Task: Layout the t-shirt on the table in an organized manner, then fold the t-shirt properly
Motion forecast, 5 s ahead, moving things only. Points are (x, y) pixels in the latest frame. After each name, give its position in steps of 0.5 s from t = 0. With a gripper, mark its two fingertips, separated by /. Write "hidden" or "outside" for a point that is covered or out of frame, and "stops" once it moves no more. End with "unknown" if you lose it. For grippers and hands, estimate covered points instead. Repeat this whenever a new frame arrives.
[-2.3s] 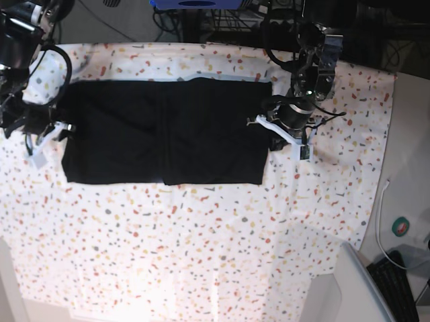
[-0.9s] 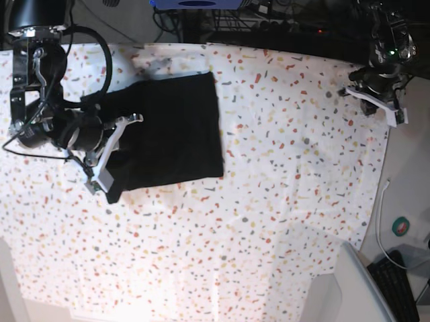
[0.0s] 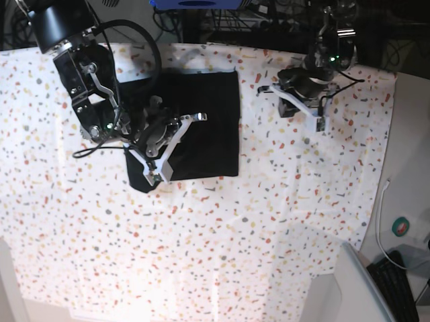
robot's left gripper: (287, 115)/(287, 115) (239, 131)/(239, 131) (239, 132)/(238, 132) (249, 130)/(249, 130) (391, 103)/(391, 103) (414, 97)/(414, 97) outside (425, 86)/(425, 86) (421, 88)/(421, 88) (414, 95)/(414, 95) (414, 95)/(414, 95)
robot's right gripper: (183, 138)/(182, 138) (190, 136)/(189, 136) (196, 137)/(195, 137) (198, 143)/(197, 143) (222, 129)/(197, 132) (278, 100)/(253, 116) (136, 166)/(136, 166) (224, 149)/(224, 149) (227, 118)/(227, 118) (228, 102)/(201, 114) (223, 98)/(197, 110)

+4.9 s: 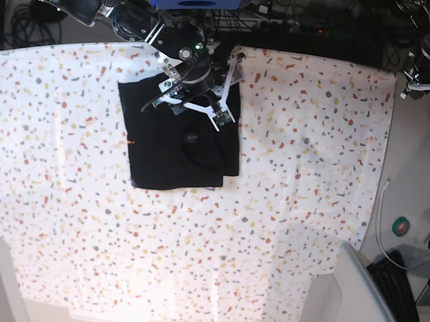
black t-shirt: (181, 130) (185, 127) (192, 121) (193, 120) (193, 119) (190, 120) (184, 123) (174, 127) (154, 133) (153, 129) (149, 132)
robot's left gripper: (414, 96)/(414, 96) (415, 95)/(415, 95) (399, 101)/(399, 101) (355, 124)/(352, 126) (264, 129)/(229, 135) (236, 135)/(209, 138) (227, 148)/(224, 146) (169, 163)/(168, 158) (135, 167)/(135, 162) (139, 162)/(138, 157) (131, 191)/(125, 151)
robot's right gripper: (224, 96)/(197, 109) (217, 94)/(214, 95) (222, 83)/(220, 84) (240, 93)/(211, 110) (131, 142)/(99, 145) (74, 154)/(43, 151) (49, 148)/(23, 139) (7, 121)/(2, 119) outside stops

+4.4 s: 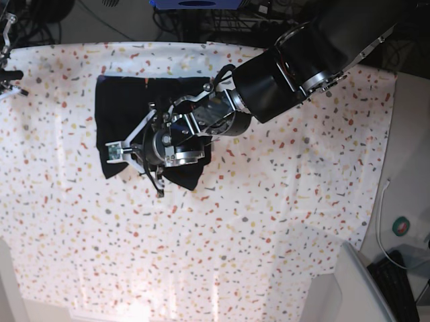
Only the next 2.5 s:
robot's left gripper: (139, 161)/(139, 156) (128, 185)/(124, 149) (199, 207)/(199, 207) (246, 57)/(246, 57) outside outside

